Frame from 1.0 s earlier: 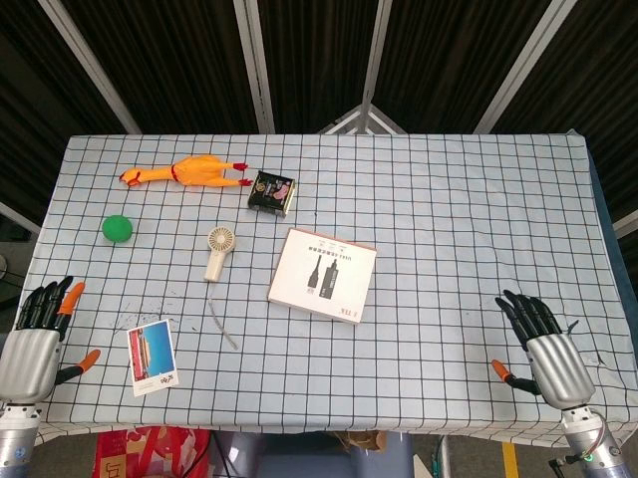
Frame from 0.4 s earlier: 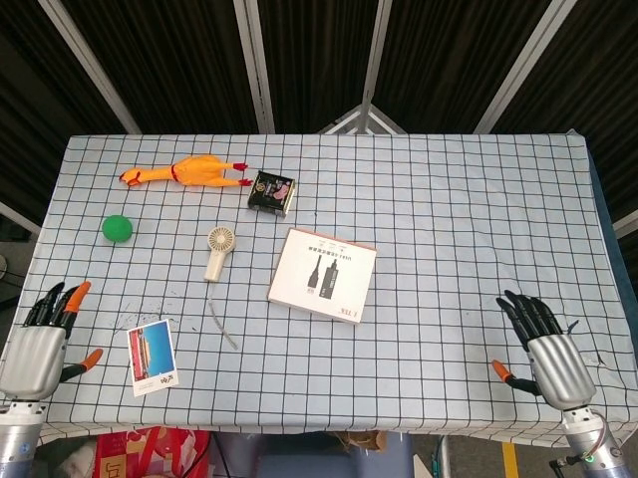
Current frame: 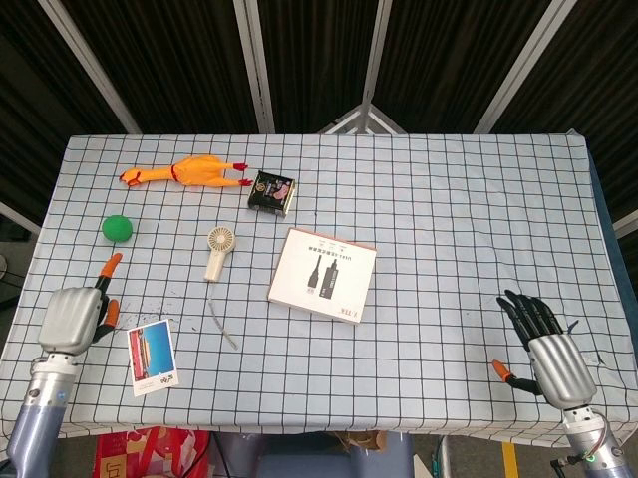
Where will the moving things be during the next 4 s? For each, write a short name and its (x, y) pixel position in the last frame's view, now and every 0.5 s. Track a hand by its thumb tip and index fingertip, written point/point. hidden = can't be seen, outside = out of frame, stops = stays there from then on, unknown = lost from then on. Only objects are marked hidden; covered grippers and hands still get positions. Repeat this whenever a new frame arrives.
left robot hand: (115, 301)/(121, 254) (172, 278)/(180, 238) (193, 283)/(202, 249) (203, 283)/(210, 250) (208, 285)/(215, 252) (209, 285)/(217, 253) (207, 285)/(215, 251) (189, 291)/(193, 245) (166, 299)/(163, 237)

